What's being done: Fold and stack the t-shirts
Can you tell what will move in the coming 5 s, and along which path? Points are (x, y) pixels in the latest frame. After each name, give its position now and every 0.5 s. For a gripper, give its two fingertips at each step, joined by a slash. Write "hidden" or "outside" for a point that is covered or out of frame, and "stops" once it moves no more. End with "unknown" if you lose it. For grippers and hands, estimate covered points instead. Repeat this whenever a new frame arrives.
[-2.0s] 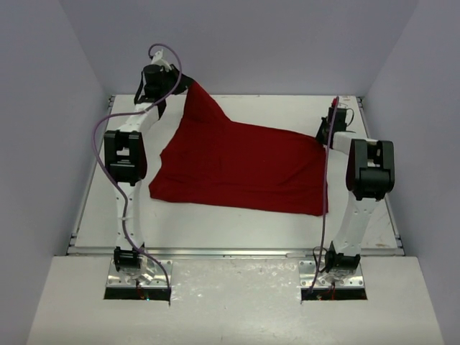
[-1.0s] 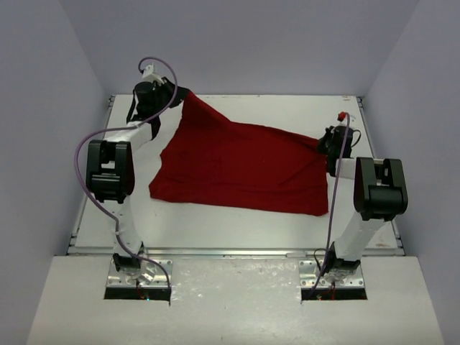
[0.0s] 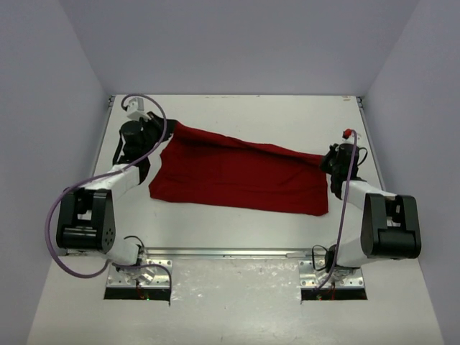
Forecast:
robot's left gripper: (174, 121)/(174, 121) (165, 135)/(165, 135) (162, 145)/(162, 145) (162, 157)/(164, 155) (153, 171)/(168, 157) (157, 170)/(172, 154) (167, 165)/(183, 153) (185, 160)/(203, 156) (192, 158)/(200, 156) (198, 160)/(198, 160) (199, 157)/(199, 157)
robot's right gripper: (323, 159)/(323, 159) (327, 164)/(327, 164) (328, 173)/(329, 173) (325, 176)/(330, 178) (325, 173)/(334, 178) (323, 186)/(323, 186) (296, 173)/(308, 175) (286, 180)/(298, 181) (283, 181)/(295, 182) stops

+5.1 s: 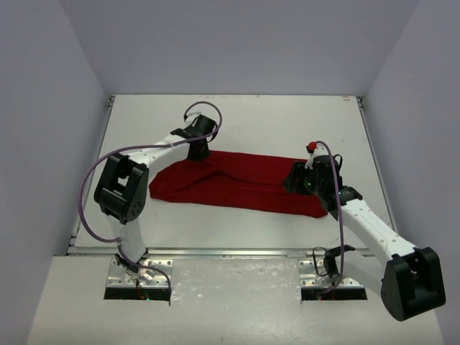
robot's left gripper: (200, 157)/(200, 157) (209, 182)/(209, 182) (200, 190)/(212, 188) (165, 179)/(170, 176) (170, 184)/(173, 182) (172, 183)/(172, 183) (170, 183)/(172, 182) (169, 182)/(172, 181) (170, 184)/(173, 182) (166, 183)/(173, 179) (169, 183)/(177, 180)
robot's right gripper: (283, 183)/(295, 184) (283, 182)/(294, 183) (280, 183)/(291, 183) (233, 194)/(245, 193) (213, 190)/(220, 190) (223, 191)/(223, 191) (231, 194)/(237, 193) (216, 191)/(221, 191) (226, 191)/(226, 191) (231, 197)/(235, 196) (222, 192)/(230, 190)

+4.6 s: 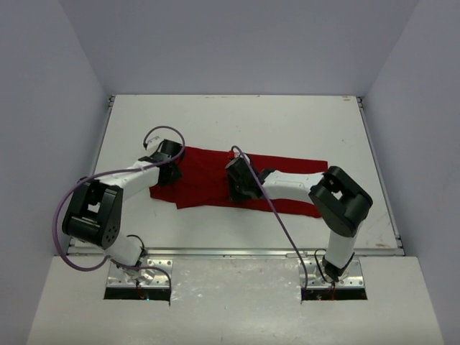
robot's left gripper: (167, 181)/(173, 178) (169, 185)/(177, 181) (175, 188)/(175, 188) (173, 177)/(173, 177) (168, 182)/(173, 180) (174, 188)/(175, 188) (174, 186)/(174, 186) (173, 173)/(173, 173) (170, 176)/(171, 176) (161, 168)/(169, 163) (159, 208)/(163, 204)
robot's right gripper: (231, 197)/(236, 196) (222, 192)/(230, 190) (222, 192)/(230, 191) (221, 188)/(228, 187) (217, 189)/(223, 188) (218, 189)/(224, 189) (221, 189)/(221, 189) (221, 190)/(221, 190) (220, 194)/(225, 193) (225, 184)/(239, 181) (284, 169)/(308, 171)

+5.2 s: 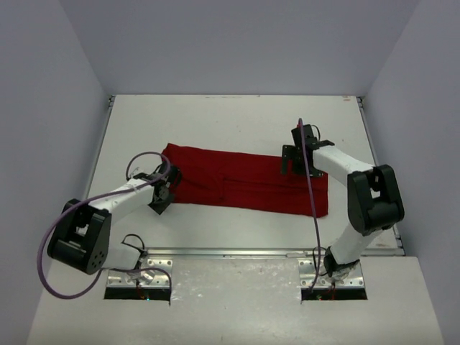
red t-shirt: (238, 180) (239, 178) (247, 171) (244, 174) (240, 177) (240, 177) (240, 177) (240, 177) (240, 177) (240, 177) (240, 167)
robot's left gripper: (161, 209)/(165, 205) (164, 190)/(166, 188) (182, 140)/(182, 140) (209, 119)/(211, 118) (215, 115)/(222, 113) (161, 101)/(182, 86) (187, 200)/(209, 194) (196, 235)/(210, 230) (204, 241)/(207, 240) (206, 241)/(206, 241) (210, 217)/(210, 217)
robot's right gripper: (287, 174)/(310, 176) (287, 181)/(309, 188) (265, 195)/(286, 207) (228, 211)/(246, 226) (220, 210)/(237, 226) (236, 177)/(258, 182) (268, 208)/(289, 209) (267, 243)/(278, 246) (265, 242)/(272, 244) (268, 243)/(268, 243) (265, 222)/(265, 222)

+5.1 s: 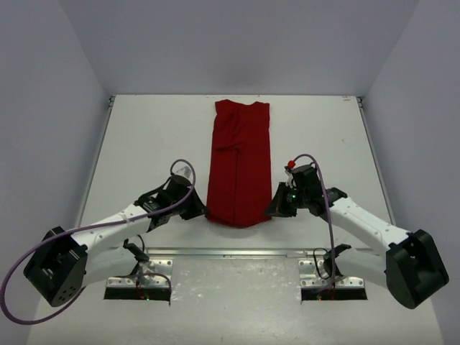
red t-shirt: (240, 165) (239, 155) (240, 151) (240, 149) (240, 149) (240, 149) (240, 147) (240, 147) (241, 147) (229, 158) (222, 163)
robot's left gripper: (207, 210)/(207, 210) (209, 177)/(209, 177) (214, 164)/(214, 164) (211, 154)/(216, 151) (202, 153)/(222, 146) (210, 154)/(210, 154) (204, 152)/(207, 151) (216, 169)/(216, 169) (214, 180)/(214, 180) (205, 203)/(205, 203) (199, 204)/(213, 198)
robot's right gripper: (264, 213)/(264, 213) (264, 183)/(264, 183) (267, 170)/(267, 170) (265, 159)/(266, 159) (259, 142)/(277, 148) (262, 167)/(262, 167) (259, 166)/(264, 167) (256, 183)/(256, 183) (258, 193)/(258, 193) (264, 194)/(264, 194) (266, 208)/(271, 210)

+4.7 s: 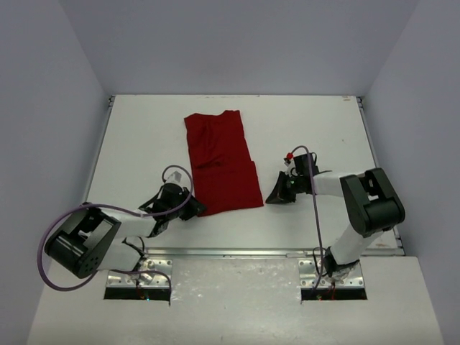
red t-shirt: (223, 163) (221, 163) (220, 163) (221, 164) (222, 165) (222, 166) (222, 166) (222, 166) (222, 164) (222, 158) (222, 152)
robot's left gripper: (205, 208)/(205, 208) (188, 200)/(207, 191) (186, 215)/(196, 209) (195, 217)/(195, 216) (195, 215)/(195, 215) (188, 219)/(195, 216) (192, 216)/(198, 213) (196, 216)/(196, 216) (197, 201)/(197, 201) (192, 183)/(192, 183) (196, 160)/(196, 160)
robot's right gripper: (267, 202)/(267, 202) (258, 199)/(274, 206) (251, 203)/(263, 207) (255, 208)/(255, 208) (258, 207)/(258, 207) (258, 207)/(258, 207) (258, 208)/(258, 208) (257, 208)/(257, 208) (255, 201)/(255, 201) (253, 177)/(253, 177) (249, 155)/(249, 155)

